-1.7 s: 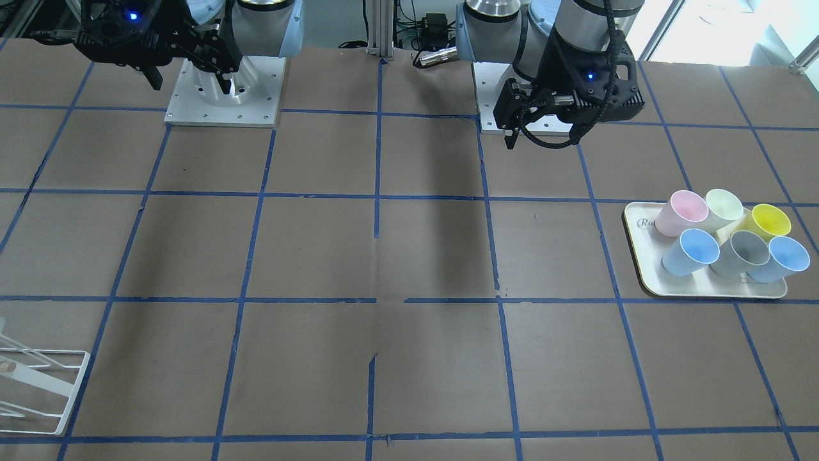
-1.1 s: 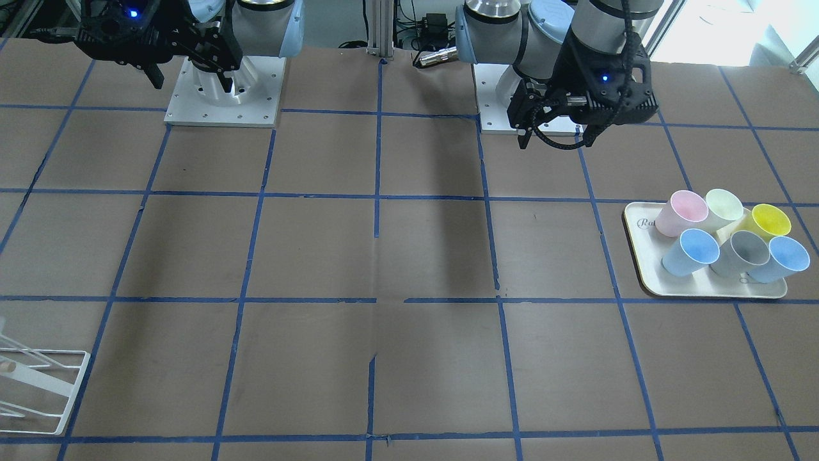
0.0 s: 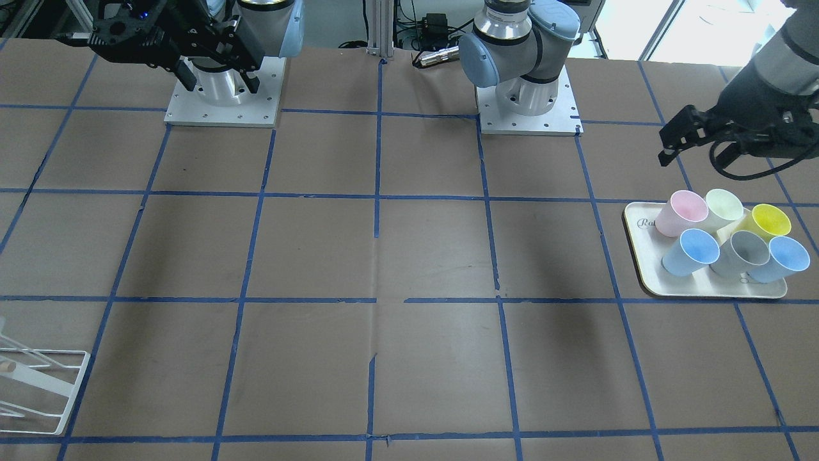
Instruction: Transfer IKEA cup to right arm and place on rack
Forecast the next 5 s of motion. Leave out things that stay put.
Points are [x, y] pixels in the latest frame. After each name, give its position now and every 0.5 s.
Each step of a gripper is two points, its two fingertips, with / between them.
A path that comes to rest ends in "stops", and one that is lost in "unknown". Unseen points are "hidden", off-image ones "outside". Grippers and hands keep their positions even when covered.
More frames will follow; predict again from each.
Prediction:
light blue cup: [779, 260] [779, 260] [779, 260] [779, 260] [779, 260] [779, 260] [780, 260] [781, 260] [776, 252] [754, 223] [731, 193]
robot's left gripper: [744, 169]/[692, 166] [785, 186]/[735, 181] outside/[782, 206] outside/[806, 234] outside/[799, 253] outside/[791, 259] [818, 270]/[783, 262] [797, 267]/[788, 265] [805, 262]/[803, 262] outside [784, 215]/[783, 214]
robot's right gripper: [272, 89]/[221, 85] [300, 91]/[259, 84] [332, 96]/[302, 85] [350, 109]/[325, 94] [339, 119]/[321, 98] [341, 115]/[332, 93] [343, 112]/[337, 90] [344, 110]/[340, 88] [343, 117]/[340, 93] [332, 113]/[336, 87] [327, 104]/[335, 75]

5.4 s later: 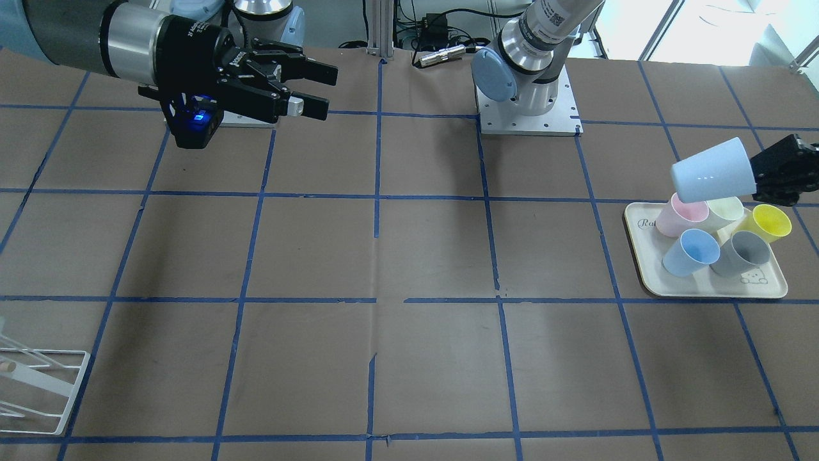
light blue cup: [714, 170] [618, 162] [539, 151] [495, 137] [457, 124] [446, 114] [433, 102] [431, 101] [430, 101] [416, 108] [401, 115]
robot's left gripper: [713, 189]/[713, 188] [616, 182]/[617, 181] [524, 170]/[524, 168] [471, 155]/[472, 153] [440, 140]/[440, 138] [432, 128]/[432, 127] [429, 127]/[429, 125] [429, 129]/[429, 121] [430, 135]/[432, 106] [447, 131]/[453, 85] [500, 121]/[511, 76]
robot's right gripper: [328, 110]/[337, 78] [331, 129]/[339, 91] [366, 124]/[365, 86] [375, 137]/[374, 94] [383, 134]/[382, 89] [387, 152]/[387, 103] [413, 135]/[409, 88] [423, 125]/[418, 90] [422, 125]/[418, 92] [411, 134]/[409, 100] [391, 139]/[392, 104]

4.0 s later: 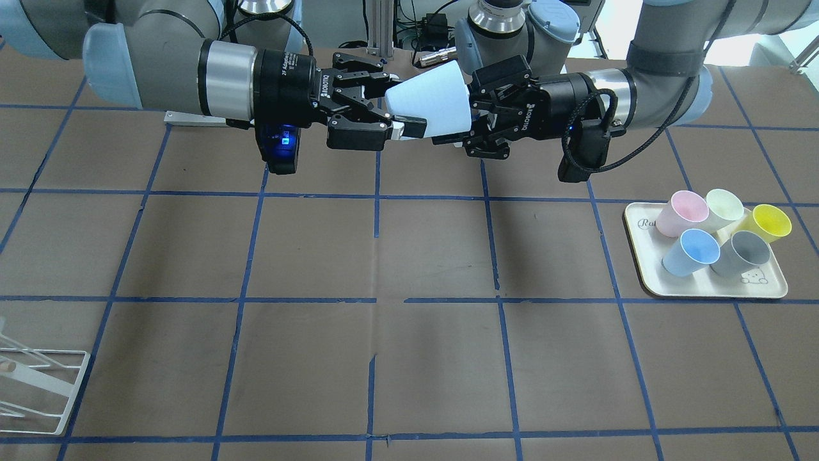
light blue cup: [430, 101] [416, 108] [401, 115] [364, 126] [327, 137] [288, 149] [195, 168] [102, 186] [48, 216] [29, 255] [10, 295]
robot's left gripper: [430, 135]/[432, 106] [447, 131]/[454, 84] [501, 121]/[512, 75] [545, 110]/[552, 70] [579, 137]/[573, 109] [572, 182]/[532, 174] [589, 185]/[535, 193] [567, 179]/[511, 187] [569, 175]/[511, 180] [577, 180]/[517, 185] [576, 173]/[515, 174]
robot's right gripper: [422, 125]/[418, 92] [411, 134]/[409, 100] [391, 139]/[392, 104] [366, 124]/[368, 102] [350, 130]/[345, 119] [295, 153]/[273, 142] [219, 171]/[192, 155] [108, 191]/[78, 174] [43, 228]/[9, 211] [7, 284]/outside [2, 301]/outside

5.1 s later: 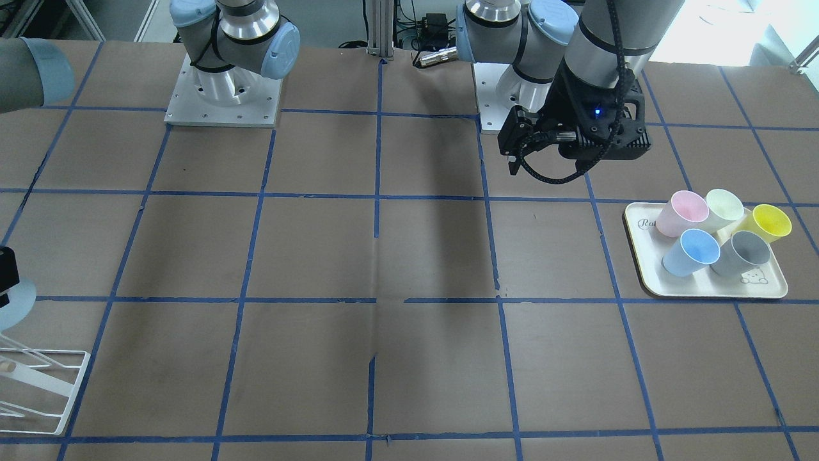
light blue cup: [5, 303] [5, 312] [5, 321] [6, 327] [8, 333] [10, 337] [13, 337] stops
robot's right gripper: outside outside [0, 328]/outside [4, 336]/outside [9, 342]/outside [9, 343]/outside [6, 342]/outside [8, 303]/outside [62, 206]/[11, 185] [161, 153]/[103, 143] [224, 132]/[164, 131]

